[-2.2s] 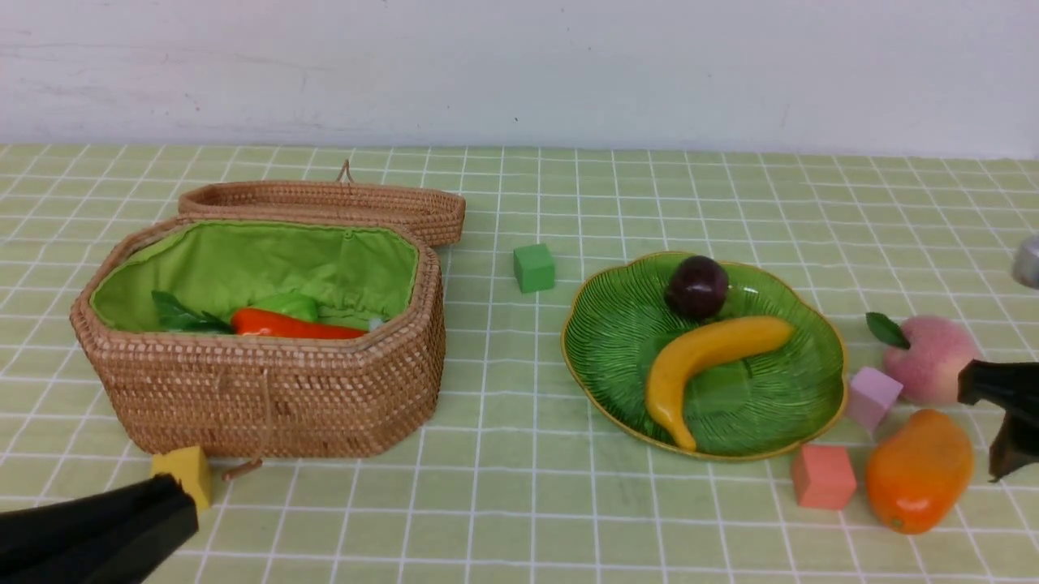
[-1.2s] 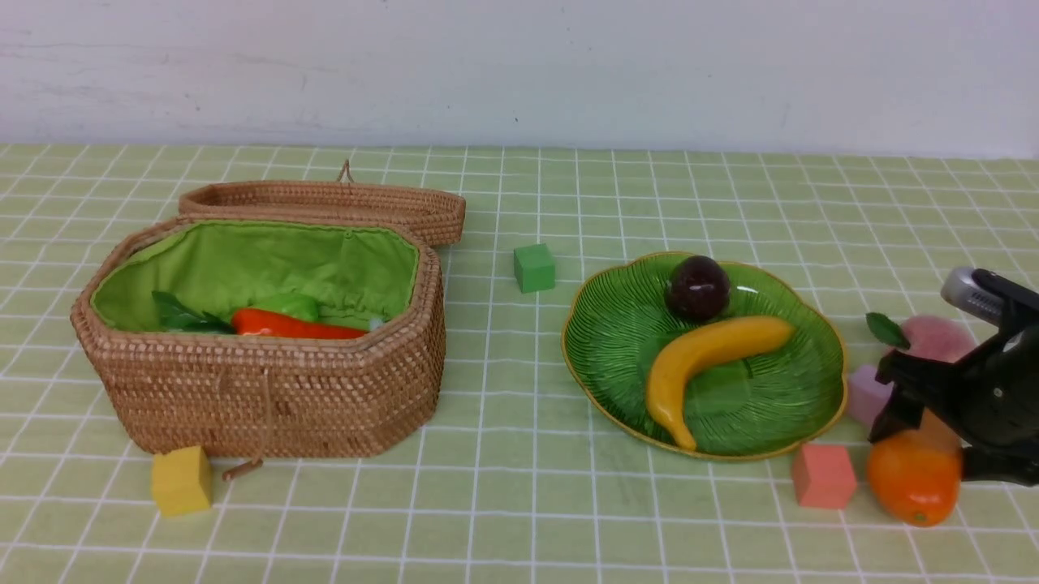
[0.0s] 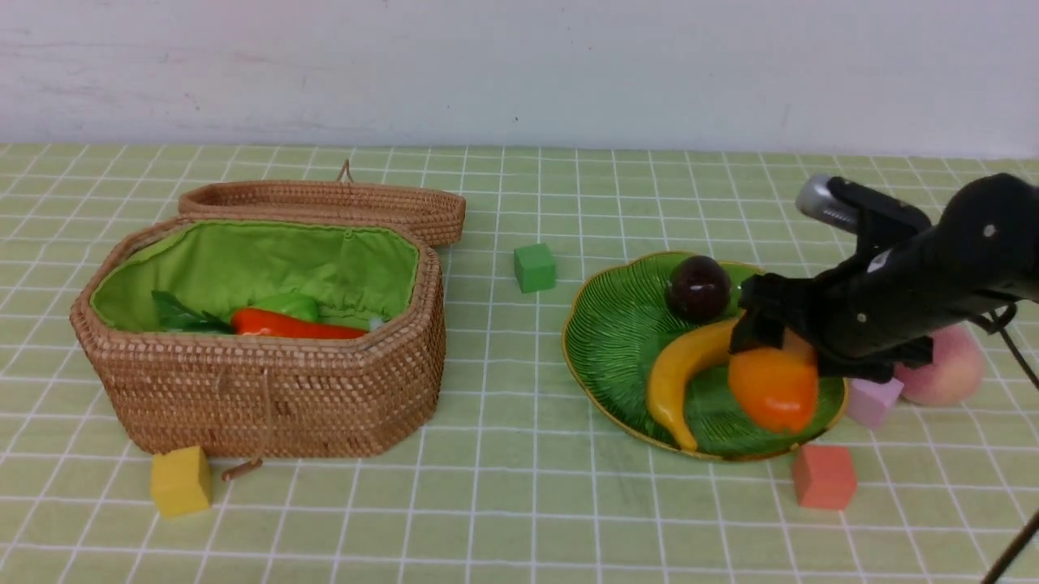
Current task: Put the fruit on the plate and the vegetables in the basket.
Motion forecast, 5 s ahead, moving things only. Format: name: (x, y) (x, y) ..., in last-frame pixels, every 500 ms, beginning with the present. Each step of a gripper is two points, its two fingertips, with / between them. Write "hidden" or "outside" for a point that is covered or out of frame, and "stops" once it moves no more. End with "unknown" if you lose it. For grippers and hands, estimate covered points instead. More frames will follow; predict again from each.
orange mango: (773, 376) (762, 380) (752, 384) stops
pink peach with leaf: (932, 360) (932, 360) (932, 360) (932, 360) (930, 355) (928, 357) (918, 357) (921, 360) (931, 316) (745, 284) (630, 303)
robot's left gripper: outside outside (187, 525)/(194, 535) (169, 491)/(178, 503) (175, 502)/(185, 516) (181, 512)/(191, 527) (181, 513)/(191, 528) stops
robot's right gripper: (738, 338)/(803, 363) (753, 306)/(825, 323) (965, 275)/outside (934, 327)/(1026, 346) (919, 325)/(994, 348) (897, 324)/(967, 345) (901, 329)/(980, 349) (887, 341)/(957, 362) (942, 299)/(1007, 309) (714, 240)/(739, 241) (644, 295)/(666, 293)

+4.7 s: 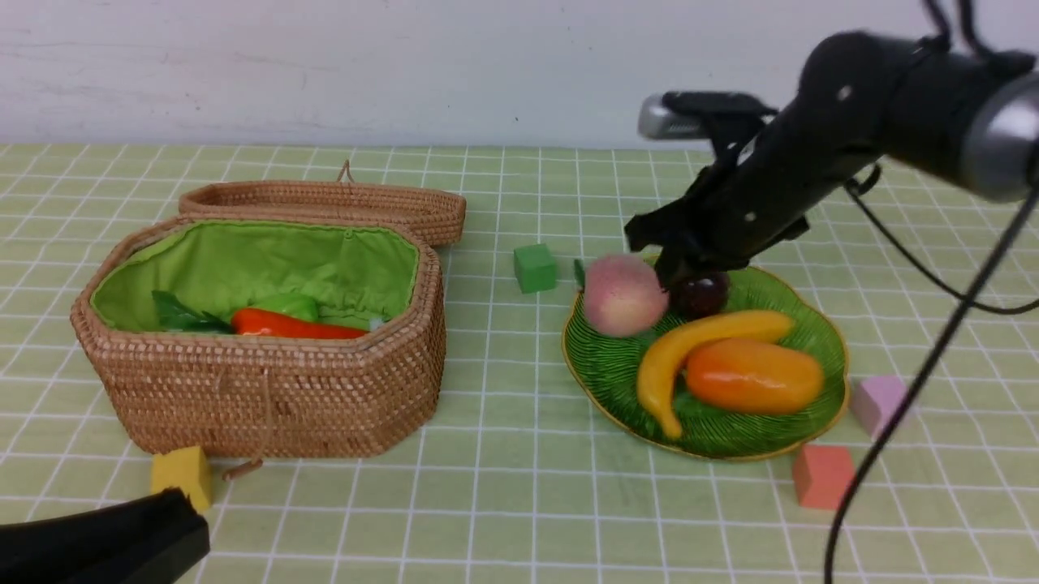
pink peach with leaf: (622, 295) (635, 307) stops
robot's left gripper: (183, 516)/(194, 534) (183, 517)/(195, 536) (181, 518)/(192, 535) (147, 561)/(147, 561) (136, 578)/(136, 578) (136, 578)/(136, 578) (136, 578)/(136, 578) (136, 577)/(136, 577) (135, 576)/(136, 578) outside outside
robot's right gripper: (663, 274)/(668, 274) (644, 286)/(683, 283) (869, 246)/(876, 244) outside outside outside outside outside stops

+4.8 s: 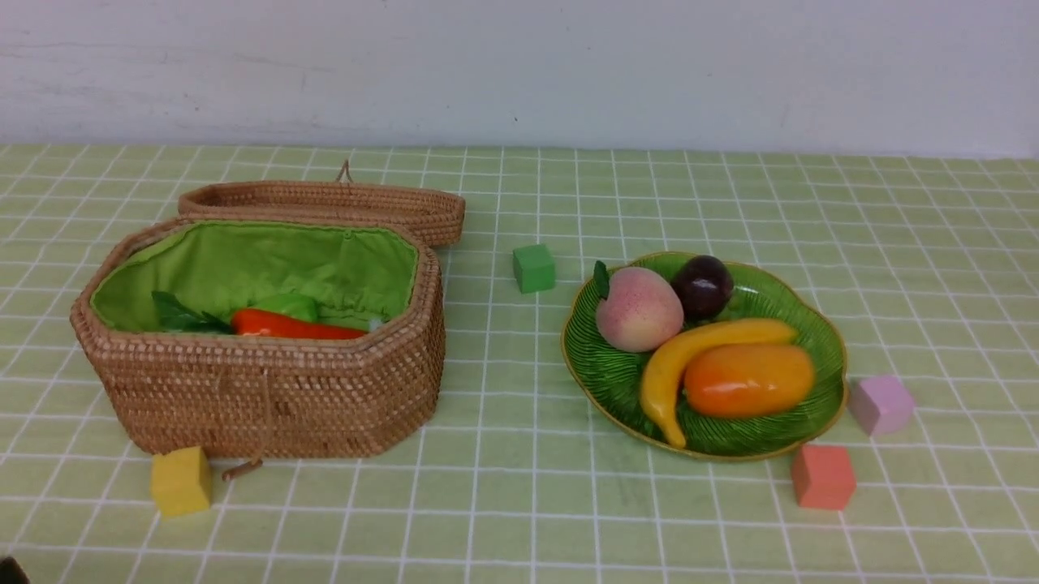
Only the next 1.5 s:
robot's left gripper: (2, 571)/(2, 571) outside stops

